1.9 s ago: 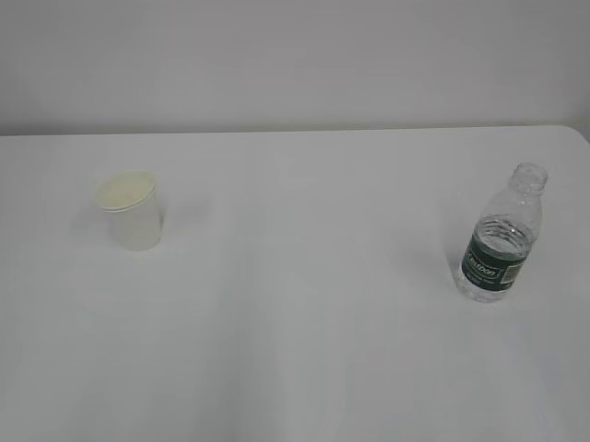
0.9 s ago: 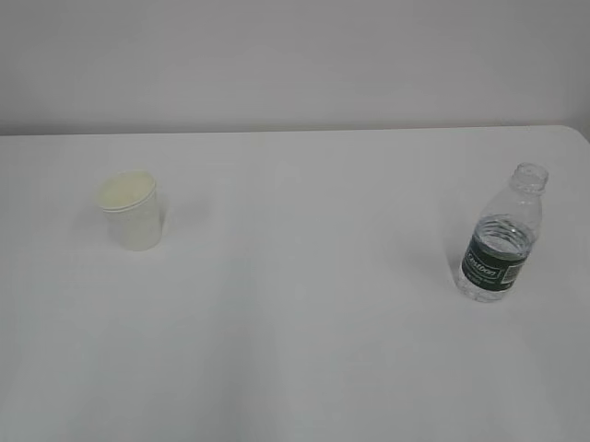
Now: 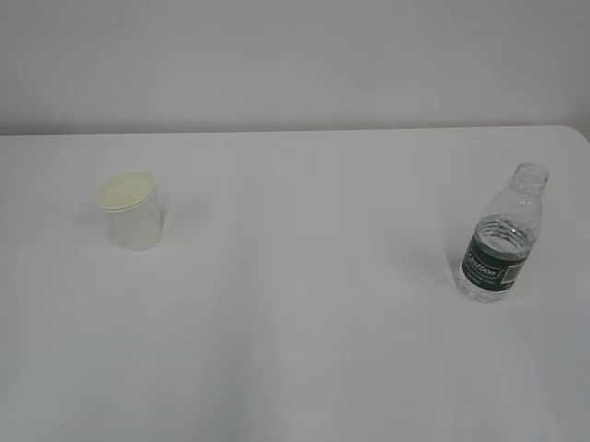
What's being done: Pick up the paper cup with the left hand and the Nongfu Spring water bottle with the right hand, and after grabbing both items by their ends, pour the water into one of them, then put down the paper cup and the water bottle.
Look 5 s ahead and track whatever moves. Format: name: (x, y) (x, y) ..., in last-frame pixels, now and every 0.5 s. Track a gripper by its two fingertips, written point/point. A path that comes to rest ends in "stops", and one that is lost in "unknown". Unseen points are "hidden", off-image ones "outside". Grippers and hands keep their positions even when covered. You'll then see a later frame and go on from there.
robot's left gripper: outside outside outside outside outside outside outside outside outside outside/(11, 115) outside/(21, 128)
robot's right gripper: outside outside outside outside outside outside outside outside outside (578, 130)/outside (569, 146)/outside

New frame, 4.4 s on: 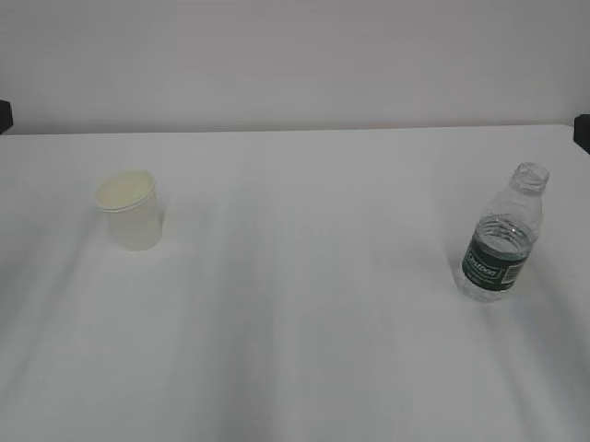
robot's left gripper: outside/(3, 109) outside/(19, 121) outside/(25, 191) (30, 224)/(72, 228) (69, 242)/(107, 251) (93, 281)/(127, 296) (79, 286)/(114, 299) (75, 277)/(111, 288) (72, 272)/(111, 282) stops
robot's right gripper: (581, 129)/outside (570, 141)/outside (563, 172)/outside (517, 226)/(571, 211) (506, 254)/(557, 238) (499, 276)/(549, 260) (492, 303)/(539, 288) (505, 289)/(554, 276) (492, 283)/(545, 272) (481, 275)/(533, 266) (474, 258)/(525, 250)

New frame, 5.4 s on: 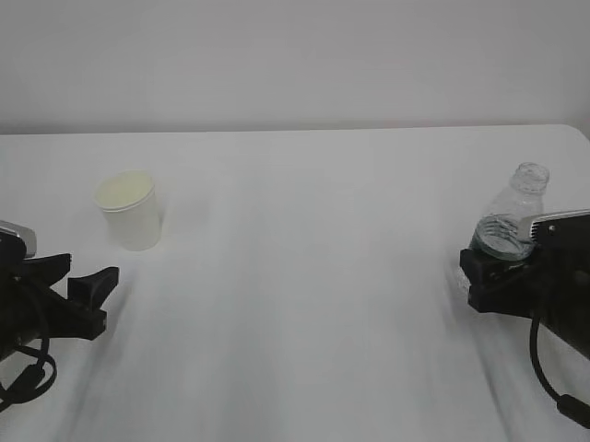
clear water bottle with green label: (501, 237) (500, 237) (497, 236) (492, 233) (486, 229) (482, 226) stops
robot's left gripper: (74, 266)/(113, 276) (74, 265)/(113, 275) (73, 265)/(112, 275) (72, 265)/(112, 275) (81, 273)/(119, 283) (91, 250)/(128, 258) (103, 254)/(151, 265) (112, 230)/(159, 239) (115, 214)/(161, 222) (126, 207)/(169, 214) (126, 199)/(167, 204)
robot's right gripper: (467, 261)/(517, 252) (455, 257)/(502, 249) (455, 255)/(497, 247) (450, 256)/(486, 248) (449, 251)/(485, 239) (444, 249)/(479, 235) stops

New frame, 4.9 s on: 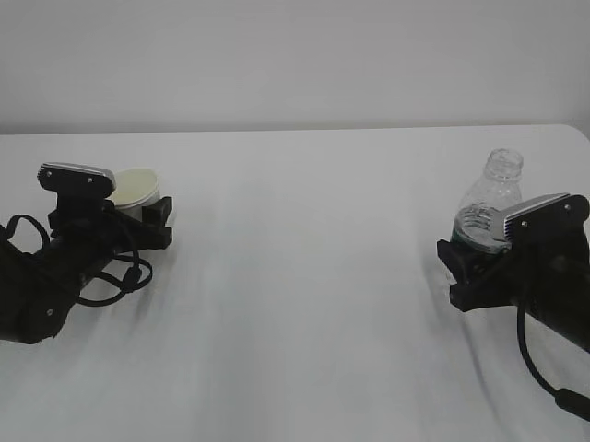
white paper cup: (135, 207) (137, 207) (139, 207) (144, 206) (161, 200) (191, 226) (222, 261) (243, 276) (271, 284) (275, 285) (276, 286)
clear water bottle with green label: (481, 226) (481, 226) (481, 226) (481, 226) (481, 226) (470, 230) (454, 238) (436, 238) (405, 231) (383, 217) (354, 209)
robot's left gripper: (126, 199)/(168, 204) (126, 204)/(167, 210) (129, 205)/(165, 210) (142, 204)/(174, 211) (158, 190)/(189, 202) (210, 219)/(233, 239) (237, 251)/(253, 280) (255, 266)/(270, 298) (286, 275)/(299, 312) (291, 277)/(304, 314) (291, 277)/(305, 314)
robot's right gripper: (444, 249)/(479, 235) (444, 249)/(479, 235) (444, 249)/(479, 235) (444, 249)/(479, 235) (444, 249)/(479, 235) (435, 253)/(469, 237) (418, 263)/(449, 243) (401, 267)/(430, 245) (372, 260)/(399, 235) (348, 242)/(373, 214) (321, 244)/(341, 210)

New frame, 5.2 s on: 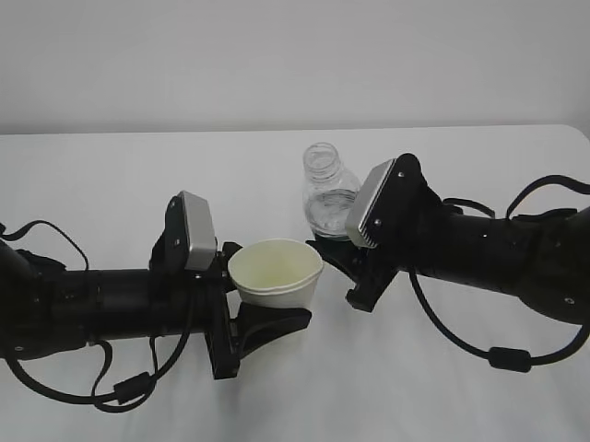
white paper cup: (276, 287) (276, 288) (277, 288) (277, 289) (277, 289) (277, 289) (277, 290) (277, 292) (282, 296) (287, 297) (287, 289)
clear water bottle with green label: (335, 209) (335, 206) (335, 201) (337, 195) (337, 192) (337, 193) (337, 191) (338, 186) (341, 176) (343, 167) (343, 164)
robot's left gripper: (292, 279)/(305, 316) (292, 279)/(305, 317) (292, 279)/(305, 317) (292, 279)/(305, 318) (293, 280)/(305, 319) (293, 280)/(305, 319) (293, 281)/(305, 320) (293, 282)/(305, 321) (303, 291)/(315, 332) (302, 286)/(314, 325) (303, 278)/(315, 317)
robot's right gripper: (313, 242)/(332, 206) (314, 243)/(331, 205) (317, 227)/(333, 187) (327, 215)/(343, 176) (328, 212)/(341, 171) (327, 210)/(339, 168) (331, 206)/(341, 164) (329, 190)/(338, 148) (334, 176)/(343, 134) (336, 158)/(346, 116) (337, 155)/(345, 113)

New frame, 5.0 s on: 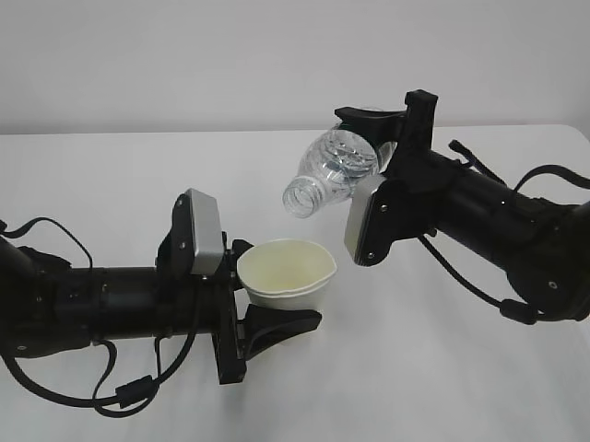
white paper cup: (287, 289) (287, 289) (287, 289) (287, 289) (287, 289) (288, 290) (288, 294) (289, 291) (289, 287) (288, 278) (287, 263)
clear water bottle with green label: (343, 164) (342, 166) (342, 166) (342, 166) (342, 166) (342, 167) (345, 162) (346, 160) (346, 160) (349, 148) (349, 145)
robot's left gripper: (303, 278)/(315, 317) (303, 278)/(315, 317) (303, 279)/(315, 316) (303, 279)/(315, 316) (303, 279)/(315, 316) (303, 280)/(314, 316) (304, 282)/(315, 319) (305, 276)/(316, 314) (305, 276)/(316, 314) (304, 266)/(316, 303) (304, 249)/(316, 286)
robot's right gripper: (337, 155)/(345, 113) (338, 154)/(344, 113) (338, 153)/(344, 112) (338, 153)/(344, 112) (338, 152)/(344, 111) (340, 151)/(345, 111) (344, 149)/(350, 108) (345, 148)/(351, 108) (345, 148)/(351, 108) (347, 134)/(354, 92) (349, 121)/(357, 77)

